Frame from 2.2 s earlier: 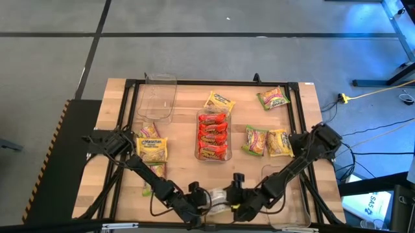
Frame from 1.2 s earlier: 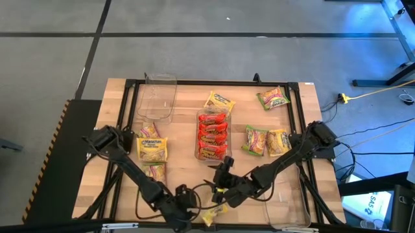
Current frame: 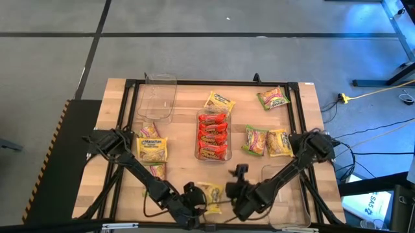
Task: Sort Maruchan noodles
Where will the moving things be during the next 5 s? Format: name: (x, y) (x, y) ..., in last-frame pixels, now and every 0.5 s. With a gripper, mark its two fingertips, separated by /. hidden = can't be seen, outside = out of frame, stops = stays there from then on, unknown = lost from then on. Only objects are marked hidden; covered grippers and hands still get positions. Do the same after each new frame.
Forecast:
yellow Maruchan noodle packet: (209, 197) (209, 197) (209, 197) (210, 198) (211, 198) (210, 198) (213, 197) (213, 195) (213, 195) (220, 190) (233, 184)
robot's left gripper: (206, 204)/(207, 210) (203, 204)/(204, 211) (194, 198)/(195, 204) (204, 209)/(204, 215) (203, 207)/(204, 213) (204, 200)/(206, 206) (205, 199)/(207, 205) (208, 198)/(210, 204) (209, 198)/(210, 204) (206, 203)/(207, 209) (207, 203)/(207, 209)
robot's right gripper: (227, 182)/(229, 172) (229, 204)/(229, 192) (223, 205)/(224, 194) (231, 187)/(233, 176) (223, 193)/(225, 185) (220, 192)/(223, 184) (217, 197)/(220, 189) (211, 195)/(215, 188) (211, 193)/(213, 188) (215, 192)/(215, 188) (229, 184)/(229, 180)

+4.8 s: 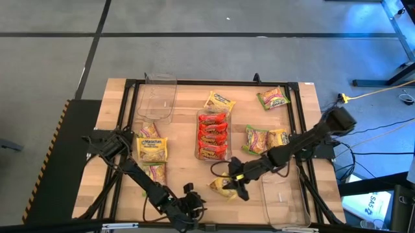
yellow Maruchan noodle packet: (224, 186) (246, 180) (273, 180) (279, 179) (279, 176) (279, 174) (278, 172) stops
robot's left gripper: (206, 203)/(207, 209) (207, 203)/(208, 209) (208, 201)/(209, 207) (209, 199)/(210, 205) (209, 199)/(211, 204) (210, 198)/(211, 204) (210, 198)/(211, 204) (210, 198)/(211, 204) (210, 197)/(212, 203) (203, 189)/(204, 195) (157, 150)/(162, 153)
robot's right gripper: (222, 188)/(222, 184) (241, 179)/(240, 175) (272, 183)/(271, 178) (280, 179)/(279, 174) (277, 178)/(276, 173) (276, 179)/(275, 172) (280, 174)/(279, 165) (276, 172)/(276, 162) (276, 176)/(275, 167) (257, 192)/(255, 181) (246, 190)/(245, 180)

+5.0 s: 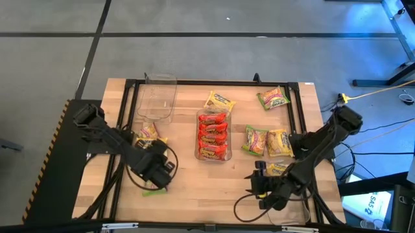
yellow Maruchan noodle packet: (152, 150) (167, 162) (182, 174) (196, 185) (204, 194) (204, 192) (203, 191) (203, 190) (202, 191) (201, 193) (208, 191)
green and pink noodle packet: (154, 179) (154, 183) (155, 186) stops
robot's left gripper: (157, 150)/(162, 153) (155, 149)/(159, 152) (180, 165)/(183, 169) (197, 185)/(199, 189) (214, 195)/(214, 201) (195, 196)/(196, 202) (196, 196)/(197, 202) (198, 196)/(199, 202) (200, 197)/(201, 203) (198, 203)/(198, 209) (195, 211)/(195, 218)
robot's right gripper: (246, 190)/(245, 180) (245, 189)/(244, 180) (244, 188)/(243, 178) (241, 193)/(240, 183) (230, 201)/(230, 191) (216, 193)/(220, 183) (209, 190)/(213, 181) (206, 188)/(210, 180) (200, 194)/(204, 185) (200, 196)/(201, 191) (207, 196)/(206, 192)

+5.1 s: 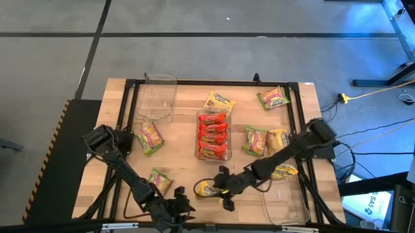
yellow Maruchan noodle packet: (210, 190) (246, 186) (262, 183) (272, 179) (278, 177) stops
robot's left gripper: (196, 211)/(195, 218) (200, 206)/(200, 212) (203, 202)/(203, 209) (206, 200)/(207, 206) (207, 200)/(208, 206) (207, 200)/(208, 206) (207, 199)/(208, 205) (210, 191)/(211, 197) (202, 161)/(204, 167) (207, 118)/(209, 124) (218, 93)/(220, 96)
robot's right gripper: (211, 196)/(211, 192) (244, 191)/(243, 187) (280, 185)/(280, 180) (280, 186)/(280, 181) (278, 184)/(278, 180) (280, 187)/(280, 178) (284, 189)/(284, 180) (262, 165)/(264, 156) (246, 143)/(249, 135) (243, 129)/(245, 122) (245, 145)/(246, 143)

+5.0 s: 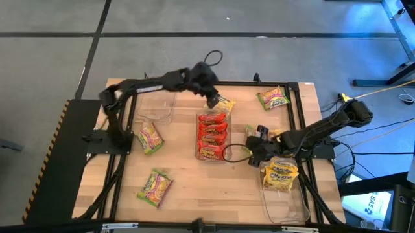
yellow Maruchan noodle packet: (219, 104) (219, 104) (214, 103) (199, 99) (189, 105) (189, 105) (188, 110) (184, 125) (179, 144) (177, 165) (182, 174)
robot's left gripper: (218, 93)/(220, 96) (221, 98)/(222, 100) (210, 98)/(211, 100) (188, 99)/(190, 101) (185, 96)/(187, 99) (187, 97)/(188, 100) (184, 104)/(185, 107) (180, 119)/(181, 122) (176, 138)/(177, 141) (174, 158)/(175, 162) (187, 179)/(187, 183)
robot's right gripper: (245, 145)/(246, 143) (243, 147)/(244, 146) (242, 145)/(243, 144) (242, 145)/(243, 143) (242, 143)/(243, 142) (242, 147)/(243, 145) (240, 148)/(240, 147) (239, 147)/(240, 146) (239, 147)/(240, 146) (239, 152)/(240, 150) (233, 167)/(234, 166)

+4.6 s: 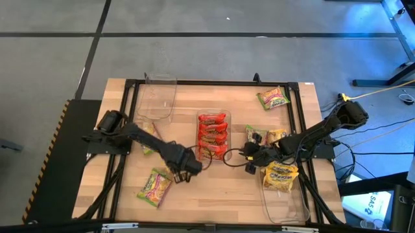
yellow Maruchan noodle packet: (177, 169) (184, 175) (190, 182) (197, 188) (202, 185) (202, 183) (204, 183) (206, 183) (223, 190) (240, 197) (237, 189)
robot's left gripper: (175, 163)/(176, 166) (191, 182)/(192, 186) (205, 183)/(205, 187) (189, 193)/(190, 197) (196, 195)/(197, 199) (200, 195)/(200, 199) (200, 194)/(200, 198) (194, 198)/(194, 202) (204, 197)/(205, 201) (223, 195)/(223, 200) (230, 186)/(229, 199)
robot's right gripper: (239, 153)/(239, 152) (233, 172)/(233, 170) (224, 190)/(224, 188) (214, 186)/(218, 177) (210, 188)/(215, 179) (207, 189)/(211, 180) (208, 187)/(210, 182) (211, 187)/(212, 183) (233, 196)/(233, 192) (246, 201)/(245, 196) (249, 193)/(249, 188)

